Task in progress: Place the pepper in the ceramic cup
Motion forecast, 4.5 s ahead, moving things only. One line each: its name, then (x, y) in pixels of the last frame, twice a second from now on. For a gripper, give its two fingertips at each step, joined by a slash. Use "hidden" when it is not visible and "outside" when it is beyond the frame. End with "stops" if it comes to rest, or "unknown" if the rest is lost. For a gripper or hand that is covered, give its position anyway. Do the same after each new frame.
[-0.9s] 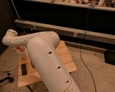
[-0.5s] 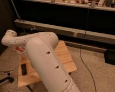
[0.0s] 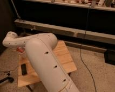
red pepper: (20, 50) (20, 51) (20, 51) (22, 51) (22, 51) (22, 50) (21, 51) (21, 52) (23, 53) (23, 54)
robot's right gripper: (15, 48)/(15, 47) (15, 49)/(16, 48) (15, 49)/(16, 48) (17, 49)/(17, 48) (18, 49)/(18, 48) (17, 50)/(19, 46) (14, 52)/(19, 43) (13, 54)/(18, 43) (13, 54)/(19, 43) (14, 53)/(20, 41)

